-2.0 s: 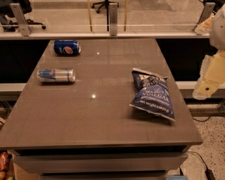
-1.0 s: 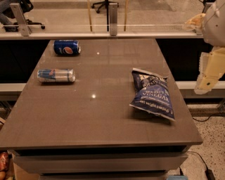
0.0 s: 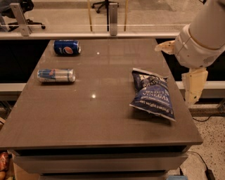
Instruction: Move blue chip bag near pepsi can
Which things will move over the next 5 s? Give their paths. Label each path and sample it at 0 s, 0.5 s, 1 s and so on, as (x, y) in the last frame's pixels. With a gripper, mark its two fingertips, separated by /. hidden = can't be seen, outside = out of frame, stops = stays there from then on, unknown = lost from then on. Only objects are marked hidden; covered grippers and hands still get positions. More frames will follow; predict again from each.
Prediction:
blue chip bag: (152, 94) (152, 94) (152, 94) (152, 93) (150, 90) (147, 87) (145, 85) (145, 84) (146, 78) (146, 71) (145, 62)
robot gripper: (155, 49)/(188, 105) (146, 63)/(182, 114) (140, 71)/(178, 118) (138, 77)/(174, 118) (139, 83)/(167, 114) (140, 86)/(161, 109) (140, 85)/(155, 102) (140, 84)/(155, 100) (142, 78)/(156, 93) (143, 70)/(158, 84) (142, 60)/(156, 74)

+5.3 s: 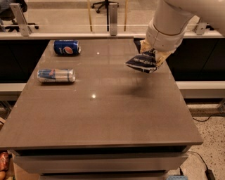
blue chip bag: (144, 56) (140, 50) (135, 47) (130, 46) (123, 44) (116, 42) (113, 42) (110, 41) (105, 40) (100, 41) (96, 41)
robot gripper: (141, 54)/(156, 67) (136, 48)/(152, 60) (132, 45)/(147, 56) (127, 43)/(142, 53) (120, 42)/(134, 51) (113, 40)/(126, 50) (110, 40)/(123, 50) (107, 40)/(120, 49) (102, 39)/(115, 49) (97, 40)/(109, 49) (94, 40)/(105, 50)

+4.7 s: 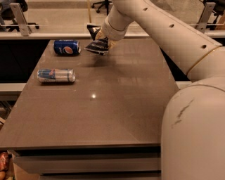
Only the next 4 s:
blue chip bag: (98, 41) (95, 41) (94, 40) (92, 40) (90, 40) (88, 40) (86, 40) (86, 43) (87, 47)
robot gripper: (96, 40)/(108, 49) (93, 40)/(105, 50) (91, 40)/(103, 51) (89, 40)/(101, 50) (87, 39)/(99, 50) (85, 40)/(97, 50) (84, 40)/(96, 50) (83, 41)/(96, 51) (83, 42)/(98, 54)

